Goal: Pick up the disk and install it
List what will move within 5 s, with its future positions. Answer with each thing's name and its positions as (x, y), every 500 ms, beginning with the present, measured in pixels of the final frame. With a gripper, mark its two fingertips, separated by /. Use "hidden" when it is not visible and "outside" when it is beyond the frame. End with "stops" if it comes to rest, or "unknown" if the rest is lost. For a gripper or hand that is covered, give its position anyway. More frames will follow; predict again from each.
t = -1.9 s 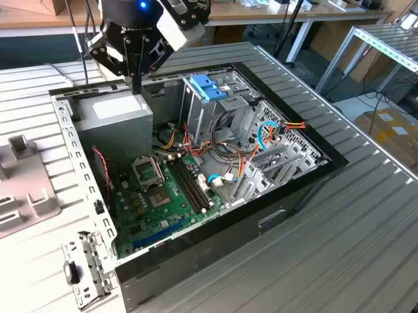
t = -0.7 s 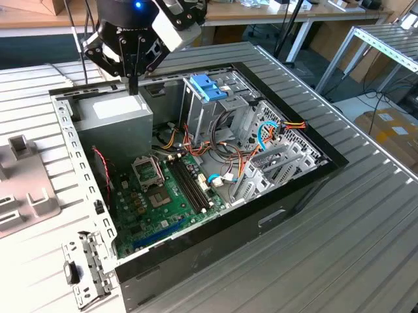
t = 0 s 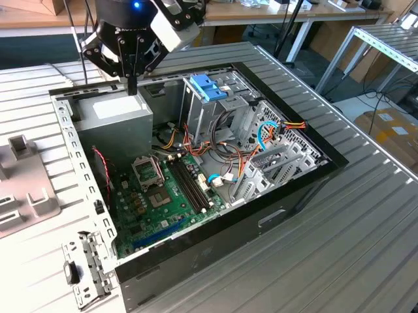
gripper: (134, 95)/(134, 95) (133, 95)/(133, 95) (132, 95)/(132, 95) (131, 95)/(131, 95) (131, 95)/(131, 95) (130, 96)/(130, 96) (128, 96)/(128, 96) (127, 96)/(126, 96) (125, 97)/(124, 97) (122, 97)/(122, 97) (121, 97)/(121, 98)

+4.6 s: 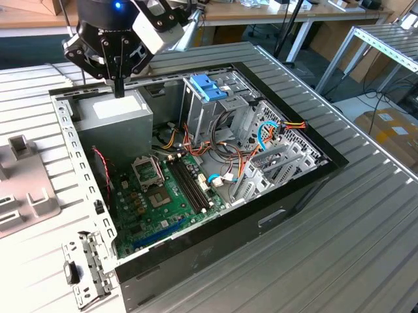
gripper: (122, 97)/(122, 97) (121, 98)/(120, 98) (119, 98)/(119, 98) (117, 98)/(117, 98) (115, 99)/(115, 99) (113, 99)/(113, 99) (110, 100)/(109, 100) (108, 100)/(107, 100) (104, 101)/(103, 101) (100, 102)/(100, 102) (96, 103)/(96, 103)

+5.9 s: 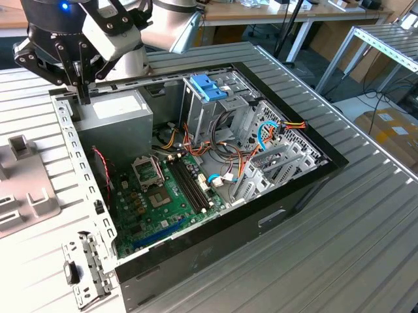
gripper: (89, 104)/(89, 104) (86, 105)/(86, 105) (83, 105)/(82, 106) (78, 106)/(78, 107) (74, 107)/(73, 107) (70, 108)/(70, 108) (63, 110)/(63, 110) (58, 111)/(57, 111) (54, 112)/(53, 112) (50, 112)/(50, 113) (45, 113)/(45, 114)

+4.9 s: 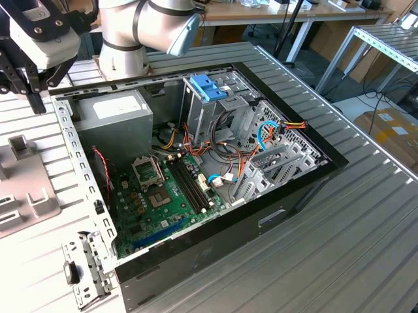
gripper: (47, 113)/(46, 113) (41, 114)/(40, 114) (37, 115)/(36, 115) (31, 117)/(30, 117) (25, 118)/(25, 118) (21, 119)/(20, 119) (17, 119)/(17, 120) (12, 121)/(12, 121) (4, 122)/(4, 122) outside outside

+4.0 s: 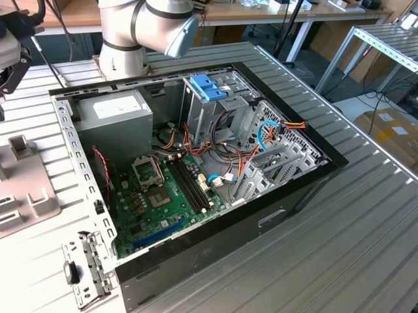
gripper: (4, 122)/(4, 122) outside outside outside outside outside outside outside outside outside outside

